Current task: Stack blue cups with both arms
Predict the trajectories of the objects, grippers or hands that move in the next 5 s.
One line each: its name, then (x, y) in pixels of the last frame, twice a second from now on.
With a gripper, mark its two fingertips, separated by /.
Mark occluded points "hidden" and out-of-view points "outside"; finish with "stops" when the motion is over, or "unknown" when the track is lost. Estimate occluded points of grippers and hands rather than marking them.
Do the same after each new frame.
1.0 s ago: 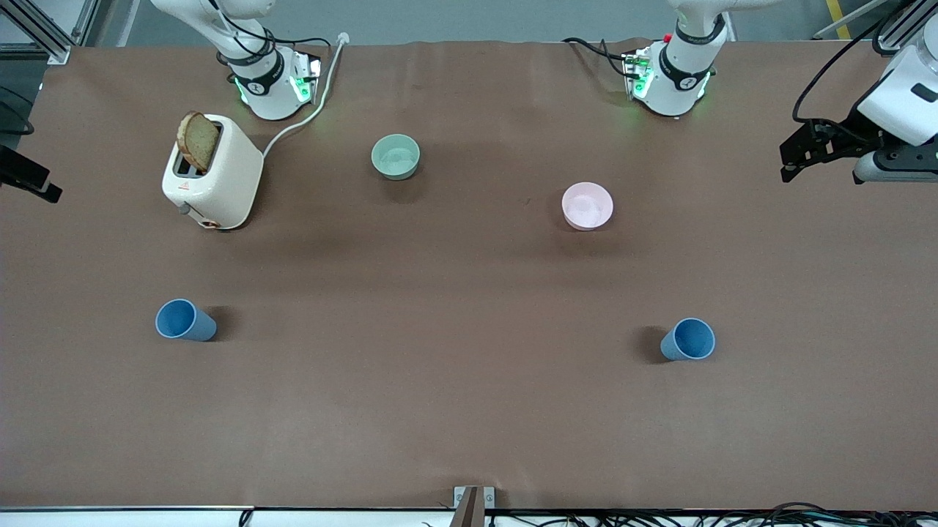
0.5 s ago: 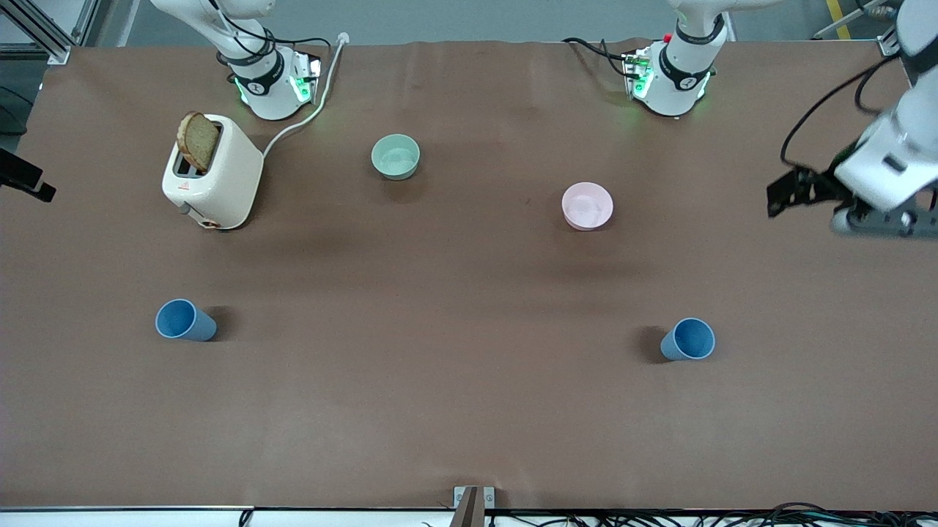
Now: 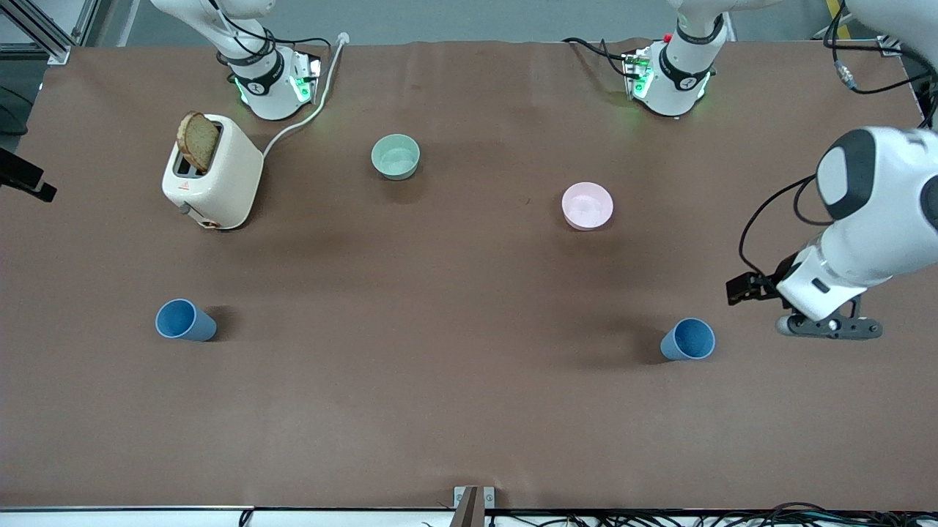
blue cup: (687, 340) (687, 340) (687, 340) (654, 333) (605, 321) (546, 305) (487, 288) (473, 284) stops
blue cup: (185, 321) (185, 321) (185, 321) (185, 321) (185, 321) (185, 321) (185, 321) (226, 313) (282, 303) (340, 291) (408, 274)
robot's left gripper: (731, 301)/(781, 305) (697, 330)/(740, 333) (688, 344)/(710, 344) (684, 346)/(686, 346) (574, 305)/(576, 305) (503, 273)/(504, 273) (486, 279)/(488, 279) (476, 286)/(496, 283) (523, 290)/(571, 282) (680, 231)/(744, 228) (759, 175)/(825, 179)
robot's right gripper: outside/(51, 196) outside/(50, 195) outside/(52, 194) (60, 252)/(113, 255) (118, 293)/(163, 293) (137, 314)/(179, 314) (148, 319)/(177, 320) (160, 321)/(162, 321) (175, 323)/(177, 323) (337, 285)/(339, 285) (442, 262)/(445, 263)

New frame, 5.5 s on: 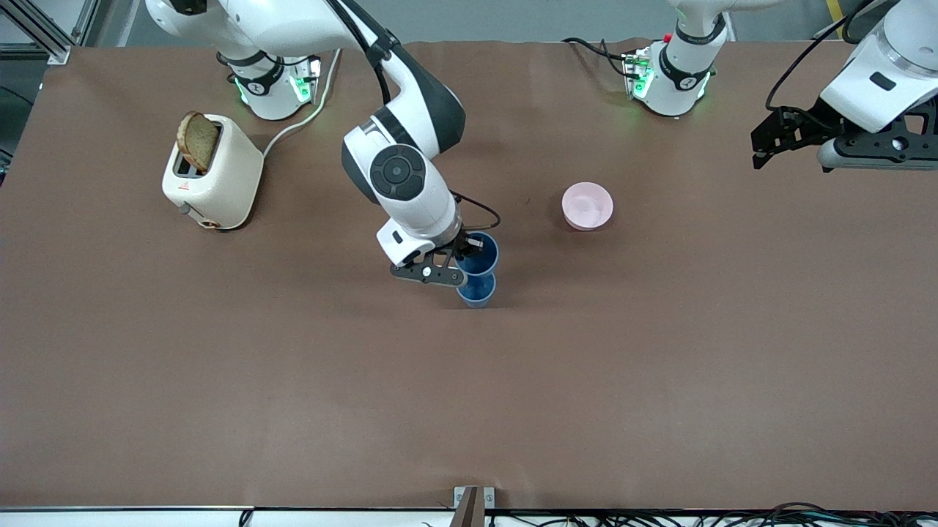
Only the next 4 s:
blue cup: (476, 256) (478, 263) (476, 268) (476, 275) (475, 283) stops
robot's right gripper: (457, 256)/(460, 256) (459, 263)/(461, 263) (457, 266)/(459, 266) (456, 271)/(458, 272) (444, 273)/(470, 277) (300, 274)/(349, 291) (120, 255)/(170, 278) outside/(4, 210) outside/(33, 198)

